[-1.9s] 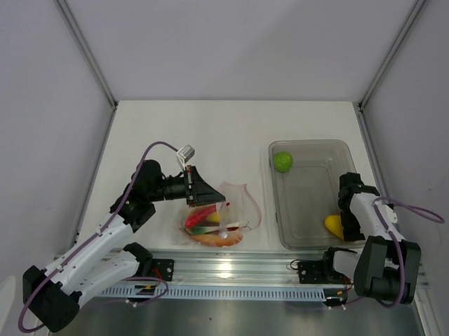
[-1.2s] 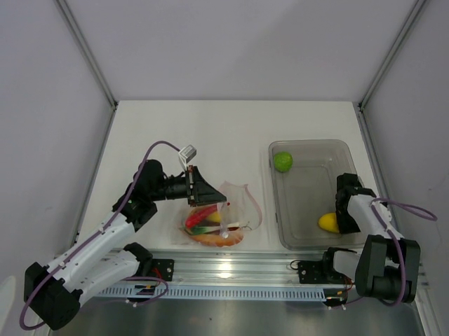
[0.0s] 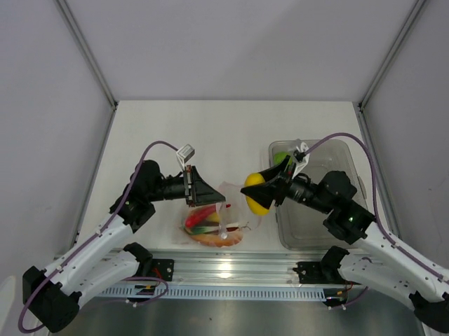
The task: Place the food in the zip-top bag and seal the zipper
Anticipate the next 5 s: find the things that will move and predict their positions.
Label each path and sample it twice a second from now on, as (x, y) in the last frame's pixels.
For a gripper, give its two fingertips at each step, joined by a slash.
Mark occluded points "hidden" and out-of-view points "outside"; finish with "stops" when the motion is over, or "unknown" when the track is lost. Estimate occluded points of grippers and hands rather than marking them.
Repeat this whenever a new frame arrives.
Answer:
yellow mango: (256, 194) (239, 200) (237, 207) (236, 211) (236, 211) stops
round green fruit: (283, 162) (283, 162) (283, 162) (283, 162) (283, 162) (283, 162) (283, 162) (283, 162) (284, 161) (273, 163) (255, 170)
robot's right gripper: (242, 187)/(248, 176) (221, 198)/(228, 185) (219, 199)/(231, 179) (227, 188)/(240, 170) (286, 150)/(307, 157) (296, 158)/(312, 171) (282, 160)/(299, 174) (276, 154)/(291, 166) (277, 158)/(289, 168) (279, 143)/(294, 150) (244, 178)/(259, 171)

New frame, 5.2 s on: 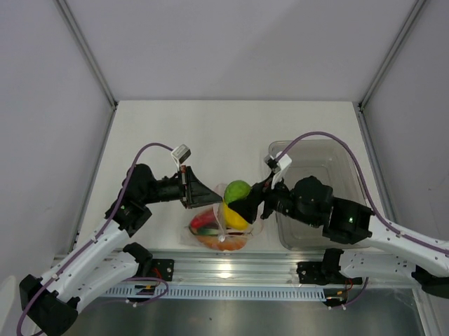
clear zip-top bag: (223, 219) (222, 218) (224, 218) (224, 217) (225, 217) (227, 216) (227, 199) (222, 197) (222, 194) stops
yellow mango: (234, 215) (231, 216) (209, 222) (209, 223) (209, 224) (210, 227) (220, 221) (216, 219) stops
round green fruit: (238, 194) (234, 206) (234, 210) (235, 212) (235, 212) (235, 210) (223, 191) (219, 187) (216, 187) stops
orange-brown bread loaf: (221, 241) (220, 239) (224, 238) (224, 239) (226, 239) (230, 238) (242, 212) (241, 211) (242, 208) hidden (241, 202)
red chili pepper: (205, 219) (203, 218) (201, 223) (201, 224) (201, 224) (203, 228) hidden hidden hidden hidden hidden
green onion: (218, 232) (217, 231) (218, 232) (219, 232) (220, 232) (222, 234) (231, 213) (229, 209) (224, 204) stops
robot's left gripper: (222, 198)/(222, 198) (222, 197)/(222, 197) (222, 196)/(222, 196) (222, 196)/(222, 196) (222, 196)/(222, 196) (219, 198)/(219, 198) (217, 197)/(217, 197) (209, 191)/(209, 191) (208, 187)/(208, 187) stops
robot's right gripper: (230, 202)/(245, 190) (225, 215)/(242, 203) (224, 219)/(243, 206) (232, 217)/(253, 202) (250, 212)/(268, 203) (256, 204)/(260, 202) (231, 174)/(231, 174) (211, 191)/(220, 180) (227, 197)/(244, 178) (228, 223)/(242, 208) (224, 215)/(230, 209)

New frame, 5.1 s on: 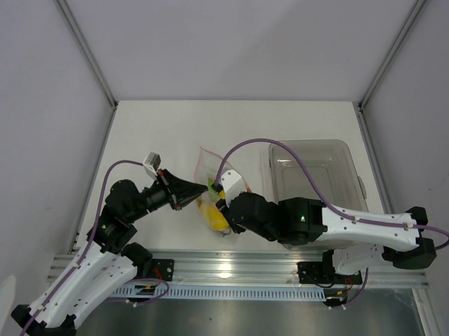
clear zip-top bag: (220, 192) (219, 192) (218, 191) (214, 222) (217, 233) (227, 242) (223, 240) (222, 240) (222, 240) (223, 242) (221, 239)
yellow mango: (215, 216) (216, 216) (215, 216) (220, 250) (233, 251) (229, 263) (229, 265) (229, 264) (229, 264) (230, 261) (230, 257)
round green fruit: (215, 187) (213, 186) (212, 186) (203, 230) (205, 243) (210, 244) (209, 245) (209, 246) (208, 246) stops
orange-brown bread loaf: (241, 202) (240, 199) (239, 198) (241, 235) (235, 222) (246, 240) (246, 241) (246, 240) (244, 239) (246, 238) (242, 233)
green onion: (222, 203) hidden hidden (234, 243) (245, 242) (242, 253) (241, 254) (241, 254) (240, 253) (239, 249) (238, 244)
small yellow lemon: (222, 195) (220, 196) hidden (219, 232) (220, 234) (227, 243) (226, 245) (226, 246) (225, 244) (223, 242) (221, 239)
robot's left gripper: (207, 187)/(207, 187) (207, 187)/(207, 187) (203, 187)/(204, 185) (170, 174)/(181, 171) (196, 178)/(198, 206) (228, 199)/(226, 227) (242, 200)/(237, 227) (243, 212)/(234, 237) (237, 214)/(235, 237) (233, 224)/(233, 224) (228, 220)/(228, 220)
robot's right gripper: (224, 214)/(230, 208) (226, 211)/(231, 206) (227, 211)/(228, 211) (232, 212)/(232, 211) (239, 222)/(239, 221) (238, 226)/(239, 225) (236, 234)/(236, 234) (239, 230)/(239, 229) (241, 229)/(242, 229) (240, 225)/(240, 223) (243, 222)/(254, 202)

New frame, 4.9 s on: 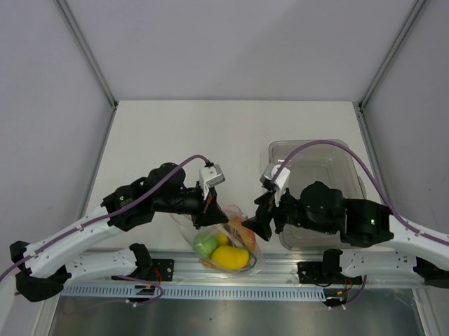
clear zip-top bag: (221, 239) (221, 238) (218, 238) (215, 239) (215, 239) (212, 242) stops
round green fruit: (206, 244) (205, 246) (204, 249) (203, 254) stops
orange-brown bread loaf: (242, 233) (242, 233) (240, 231) (238, 230) (235, 228) (230, 227) (231, 227) (230, 227) stops
green onion: (238, 244) (239, 244) (238, 241) (237, 239) (236, 238) (233, 237) stops
small yellow lemon: (221, 239) (221, 240) (219, 240) (217, 242) (217, 242) (214, 244) stops
robot's left gripper: (228, 220)/(228, 220) (228, 221)/(228, 221) (227, 223)/(227, 223) (226, 225)/(226, 225) (221, 225)/(221, 225) (217, 224)/(218, 225) (220, 223)/(220, 223) (220, 224)/(220, 224) (220, 224)/(220, 224) (219, 223)/(219, 224) (206, 197)/(218, 219)
robot's right gripper: (242, 222)/(254, 202) (238, 231)/(244, 214) (237, 220)/(242, 207) (234, 217)/(234, 216) (239, 212)/(239, 212) (243, 213)/(243, 212) (244, 230)/(244, 213) (237, 229)/(237, 216) (237, 225)/(235, 213) (232, 217)/(232, 217) (228, 219)/(228, 219)

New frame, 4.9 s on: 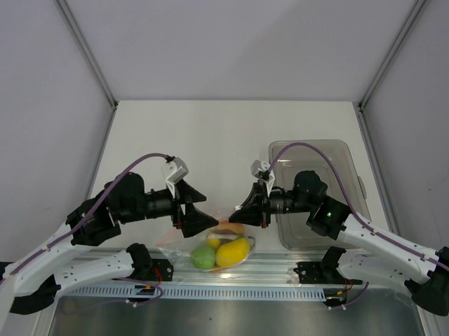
clear zip-top bag: (210, 242) (208, 240) (207, 239) (207, 239) (207, 239) (217, 245) stops
yellow mango: (232, 252) (231, 252) (230, 252) (229, 252) (229, 252) (245, 251) (245, 250) (245, 249) (244, 247) stops
round green fruit: (203, 257) (202, 256) (201, 255) (200, 255) (200, 255) (218, 259) stops
green onion: (232, 237) (230, 236) (229, 236) (229, 237) (229, 237) (241, 236) (241, 235) (241, 234) (240, 233) stops
small yellow lemon: (213, 243) (212, 242) (211, 241) (210, 242) (210, 242) (226, 245) (226, 245) (225, 244) stops
robot's left gripper: (207, 199)/(218, 220) (216, 190)/(226, 209) (221, 192)/(227, 207) (230, 201)/(231, 206) (232, 205)/(232, 205) (231, 209)/(231, 209) (230, 212)/(230, 212) (230, 212)/(230, 212) (227, 204)/(227, 204) (225, 208)/(225, 208) (226, 210)/(226, 210)
robot's right gripper: (229, 219)/(229, 219) (225, 214)/(225, 214) (222, 216)/(222, 216) (222, 219)/(222, 219) (222, 218)/(222, 218) (227, 218)/(227, 218) (226, 223)/(226, 218) (223, 222)/(223, 222) (224, 205)/(224, 205) (229, 213)/(229, 199) (230, 223)/(227, 208)

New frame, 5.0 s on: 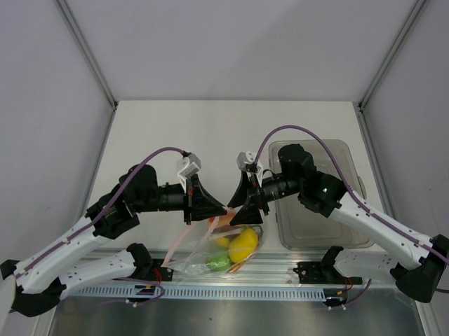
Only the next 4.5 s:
clear zip-top bag: (217, 246) (215, 250) (214, 240) (212, 234) (210, 231) (208, 230) (209, 232) stops
yellow mango: (243, 245) (243, 248) (240, 244) (238, 241) (237, 241) (235, 240) stops
round green fruit: (218, 260) (218, 262) (214, 255) (211, 250) (209, 248) (208, 247) (207, 248) stops
green onion: (239, 232) (240, 235) (238, 230) (237, 227) (236, 227) (235, 226) (233, 227) stops
small yellow lemon: (222, 242) (223, 246) (221, 240) (219, 235) (219, 234) (219, 233) (216, 234) stops
robot's left gripper: (226, 210)/(226, 210) (228, 211)/(228, 211) (227, 204)/(227, 204) (225, 196)/(225, 197) (216, 192)/(225, 205) (212, 200)/(215, 204) (213, 206)/(213, 206) (214, 211)/(214, 211) (215, 194)/(223, 209) (229, 197)/(231, 201)
robot's right gripper: (229, 223)/(227, 209) (219, 228)/(219, 227) (219, 214)/(219, 214) (217, 204)/(217, 204) (214, 207)/(214, 207) (216, 203)/(216, 203) (222, 210)/(222, 207) stops

